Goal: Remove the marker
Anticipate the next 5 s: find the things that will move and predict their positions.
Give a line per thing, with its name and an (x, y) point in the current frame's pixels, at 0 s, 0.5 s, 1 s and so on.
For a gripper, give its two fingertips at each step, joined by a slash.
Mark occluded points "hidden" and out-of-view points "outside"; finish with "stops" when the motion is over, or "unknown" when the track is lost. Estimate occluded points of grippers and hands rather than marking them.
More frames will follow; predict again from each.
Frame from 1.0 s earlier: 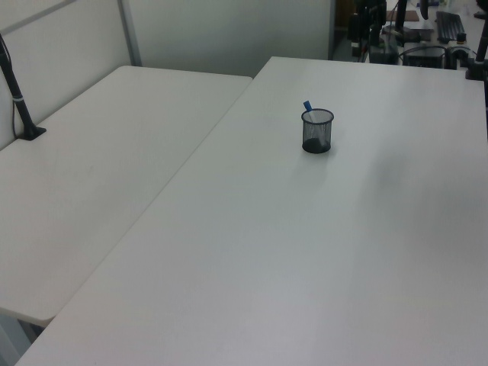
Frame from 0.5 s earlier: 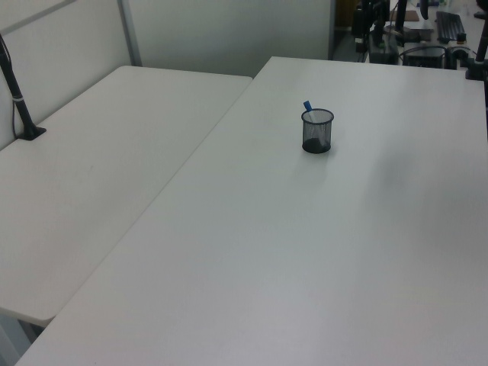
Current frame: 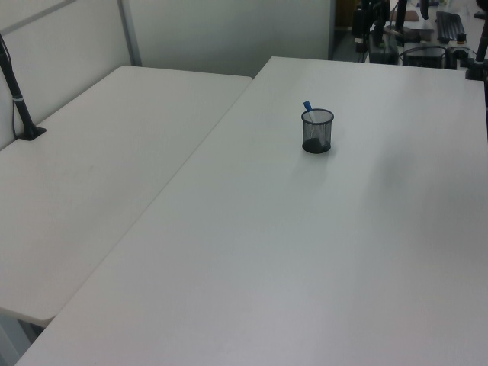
blue-capped white marker: (314, 124) (314, 124) (314, 124) (314, 124) (314, 124) (314, 124) (314, 124) (314, 124) (314, 124) (314, 122) (315, 105)
gripper: (377, 42)/(361, 52) (377, 42)/(361, 52) (376, 44)/(360, 54) (370, 54)/(354, 63) (352, 77)/(336, 87) (334, 81)/(318, 89) (327, 91)/(311, 98) (319, 98)/(307, 105) (313, 103)/(302, 109) (308, 109)/(305, 110) (308, 87)/(305, 89)

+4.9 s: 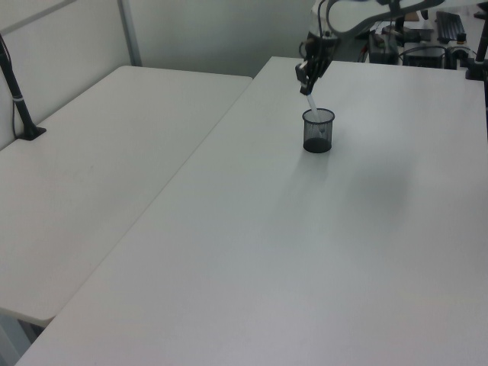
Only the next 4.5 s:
blue-capped white marker: (313, 109) (326, 76) (352, 81) (354, 120) (353, 155) (336, 184) (336, 185) (335, 184) (333, 186) (335, 182)
gripper: (307, 92)/(304, 94) (321, 56)/(317, 57) (342, 65)/(340, 66) (338, 105)/(336, 107) (333, 146)/(332, 149) (318, 173)/(316, 176) (316, 175)/(314, 179) (315, 174)/(313, 178) (313, 156)/(304, 174) (320, 109)/(304, 125)

